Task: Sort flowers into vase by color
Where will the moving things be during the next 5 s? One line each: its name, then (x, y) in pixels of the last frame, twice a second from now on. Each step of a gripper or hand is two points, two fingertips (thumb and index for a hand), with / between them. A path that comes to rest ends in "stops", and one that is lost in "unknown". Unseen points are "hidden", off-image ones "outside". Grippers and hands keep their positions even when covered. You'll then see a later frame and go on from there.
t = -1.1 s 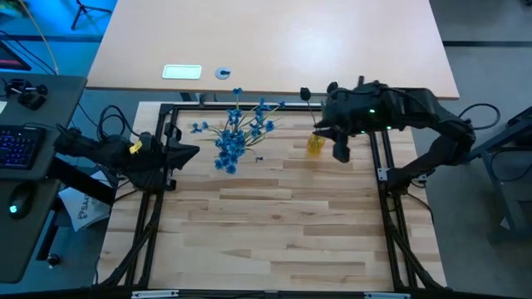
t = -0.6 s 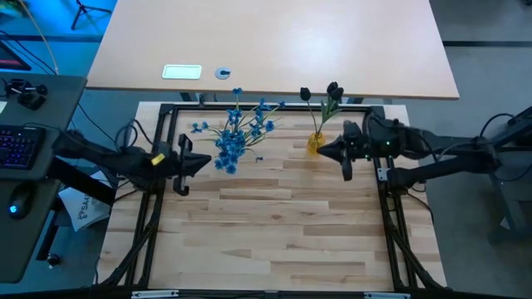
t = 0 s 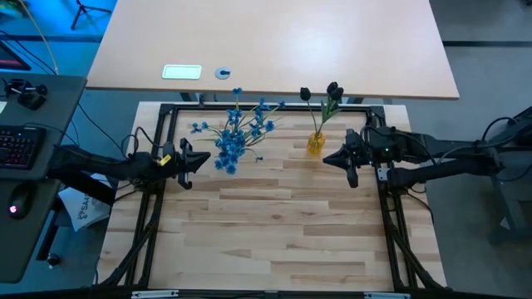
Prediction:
robot's left gripper: (210, 154)/(210, 154) (215, 165)/(215, 165) (217, 167)/(217, 167) (217, 167)/(217, 167) (217, 167)/(217, 167) (217, 167)/(217, 167) (203, 159)/(203, 159) (202, 158)/(202, 158) (204, 160)/(204, 160) (209, 175)/(209, 175) (209, 175)/(209, 175)
robot's right gripper: (323, 161)/(323, 161) (322, 171)/(322, 171) (329, 175)/(329, 175) (332, 178)/(332, 178) (332, 182)/(332, 182) (332, 183)/(332, 183) (337, 177)/(337, 177) stops

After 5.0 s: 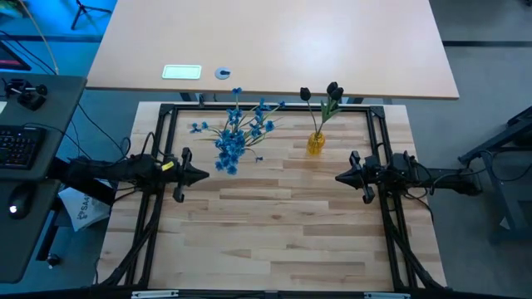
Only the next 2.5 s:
human hand: outside outside outside (1, 224)/(16, 210) (2, 204)/(19, 186) (3, 203)/(17, 185)

